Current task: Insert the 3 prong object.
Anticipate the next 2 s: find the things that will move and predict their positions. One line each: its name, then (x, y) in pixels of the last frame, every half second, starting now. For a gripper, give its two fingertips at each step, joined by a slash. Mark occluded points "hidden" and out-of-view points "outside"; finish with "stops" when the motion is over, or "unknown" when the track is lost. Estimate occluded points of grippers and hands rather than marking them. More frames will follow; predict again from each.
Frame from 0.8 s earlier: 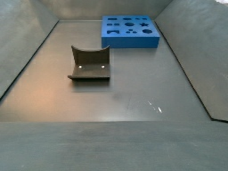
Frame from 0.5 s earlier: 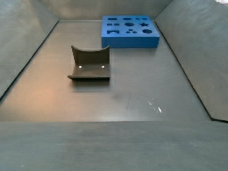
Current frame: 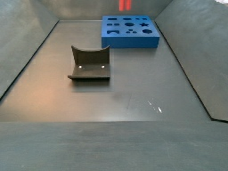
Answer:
red three-prong peg: (125, 1) (124, 7) (126, 13) (132, 17) (133, 19)
robot gripper: outside outside (121, 10)/(134, 12) (128, 14)/(141, 16) (128, 16)/(141, 19)

